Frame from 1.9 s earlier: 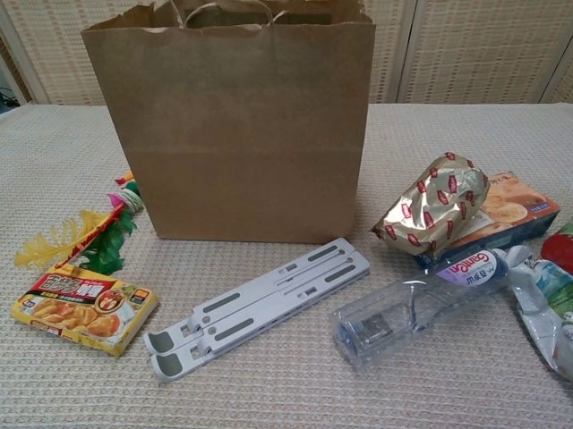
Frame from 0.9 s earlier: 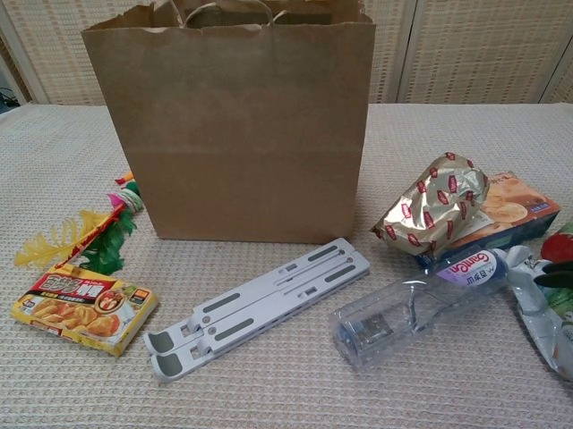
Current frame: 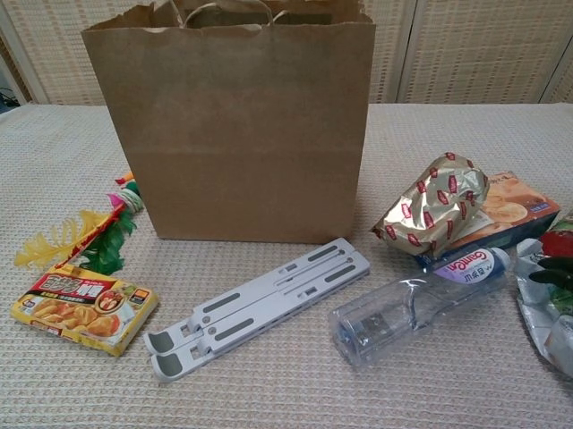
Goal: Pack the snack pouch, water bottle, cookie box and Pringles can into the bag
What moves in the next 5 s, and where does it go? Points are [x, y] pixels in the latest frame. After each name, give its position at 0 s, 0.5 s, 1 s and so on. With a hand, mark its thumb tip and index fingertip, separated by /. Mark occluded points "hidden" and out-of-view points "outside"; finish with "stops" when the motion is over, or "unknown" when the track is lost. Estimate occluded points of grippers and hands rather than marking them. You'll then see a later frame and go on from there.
silver and green snack bag: [554, 295] [551, 295] [555, 274] [561, 140] hidden hidden [290, 13] hidden hidden hidden hidden
right robot hand: [571, 353]/[529, 277] [571, 333]/[528, 275] [571, 326]/[560, 293] outside outside outside [309, 26]/[274, 6] [331, 25]/[284, 2] [422, 33]/[366, 0] [503, 190]/[423, 109] [469, 248]/[397, 164]

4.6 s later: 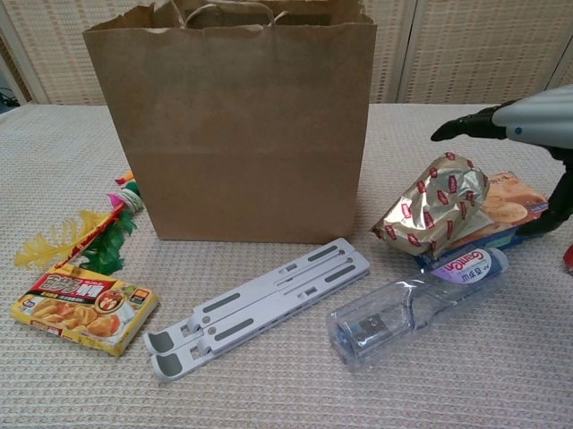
gold foil snack pouch: [434, 206] [434, 206] [463, 188] [501, 74] hidden hidden [328, 9] hidden hidden hidden hidden
right robot hand: [517, 232]/[432, 139] [457, 252]/[389, 171] [461, 218]/[416, 168] outside outside outside [298, 23]/[269, 0] [356, 10]/[309, 0] [499, 151]/[423, 85] [504, 292]/[401, 198] [446, 356]/[339, 269]

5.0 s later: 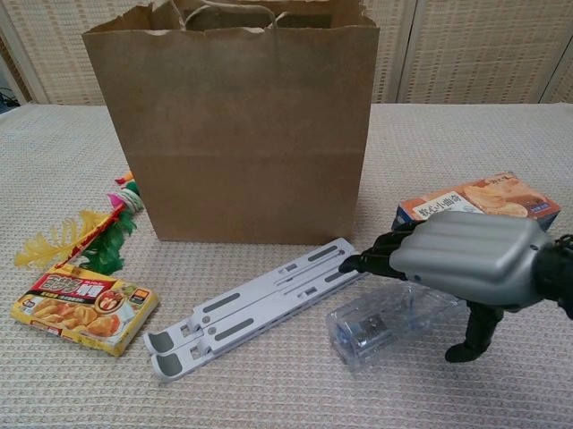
clear plastic water bottle: [415, 306] [447, 302] [476, 118] hidden hidden [306, 8] [273, 18] hidden hidden hidden hidden
right robot hand: [446, 356]/[339, 269] [421, 336]/[373, 283] [424, 122]/[392, 95] outside outside outside outside [447, 11]/[394, 0] [480, 132]/[418, 83] [492, 258]/[427, 176] [454, 264]/[406, 194]

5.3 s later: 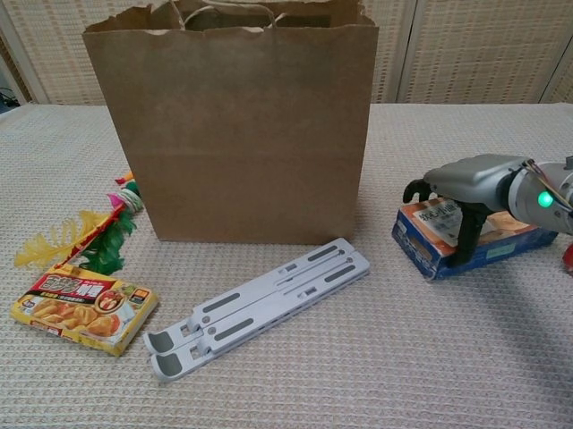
orange and blue cookie box: [478, 229] [494, 106] hidden hidden [294, 7] [289, 9] hidden hidden hidden hidden hidden
right robot hand: [447, 263]/[406, 200] [457, 138]/[438, 61] outside outside [338, 15]/[269, 0] [342, 7]/[269, 0] [362, 8]/[294, 0] [461, 6]/[400, 0] outside outside [571, 279]/[553, 210]

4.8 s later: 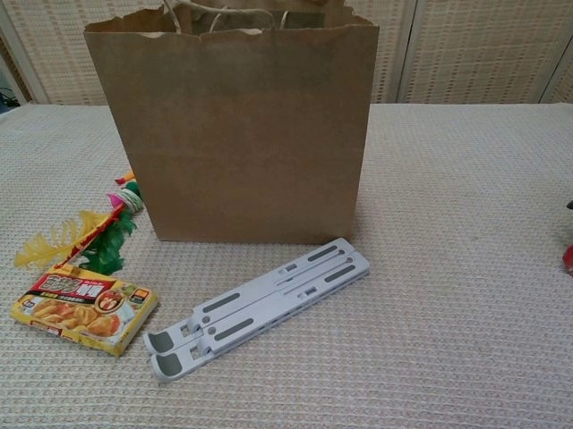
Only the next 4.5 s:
green Pringles can with red lid: [570, 259] [570, 259] [569, 181] hidden hidden hidden [261, 14] [233, 53] [211, 83] [209, 85]
right robot hand: [571, 277]/[567, 206] [571, 282]/[532, 215] [571, 205]/[555, 149] outside outside outside [251, 43]/[215, 4] outside outside outside

